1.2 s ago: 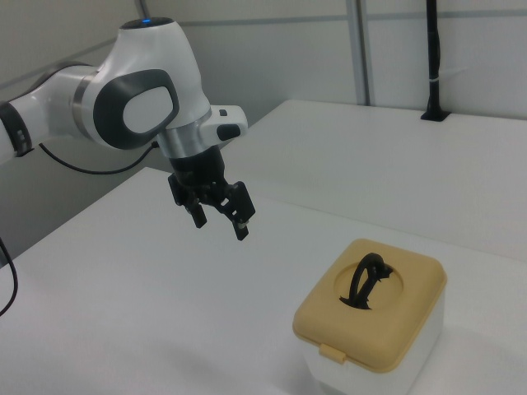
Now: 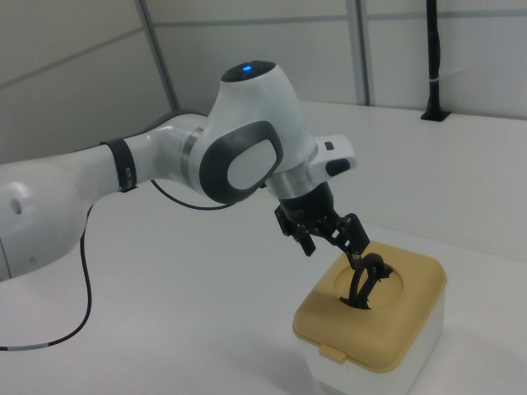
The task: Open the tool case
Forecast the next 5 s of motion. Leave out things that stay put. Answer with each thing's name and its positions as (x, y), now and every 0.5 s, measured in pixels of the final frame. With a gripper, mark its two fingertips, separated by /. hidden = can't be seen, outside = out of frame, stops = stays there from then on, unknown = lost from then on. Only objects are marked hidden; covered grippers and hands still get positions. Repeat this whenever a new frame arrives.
tan lid with black handle: (370, 304) (370, 304) (370, 304) (371, 302) (373, 299) (375, 296) (377, 290) (337, 265) (283, 250) (228, 253) (233, 272)
gripper: (357, 265)/(314, 254) (373, 260)/(328, 252) (378, 274)/(342, 267) (368, 274)/(357, 272) (372, 272)/(367, 271) (380, 262)/(374, 261) (375, 258)/(370, 257) (352, 242)/(346, 241) (273, 212)/(269, 212) (217, 232)/(213, 232) (230, 264)/(227, 263)

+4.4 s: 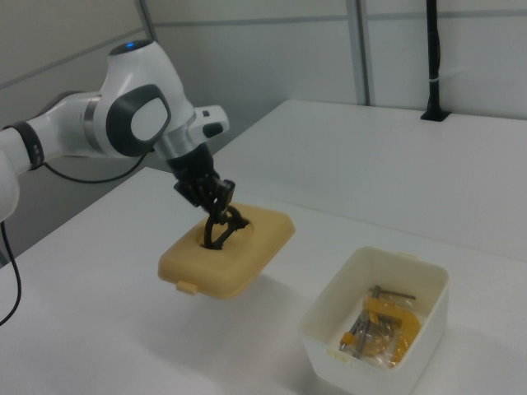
tan lid with black handle: (226, 249) (232, 268) (237, 287) (239, 295) stops
gripper: (224, 223)/(220, 223) (224, 260)/(221, 259) (235, 269)/(231, 269) (239, 274)/(228, 272) (245, 268)/(222, 262) (260, 241)/(230, 232) (258, 233)/(221, 224) (257, 234)/(217, 223) (263, 238)/(224, 226) stops

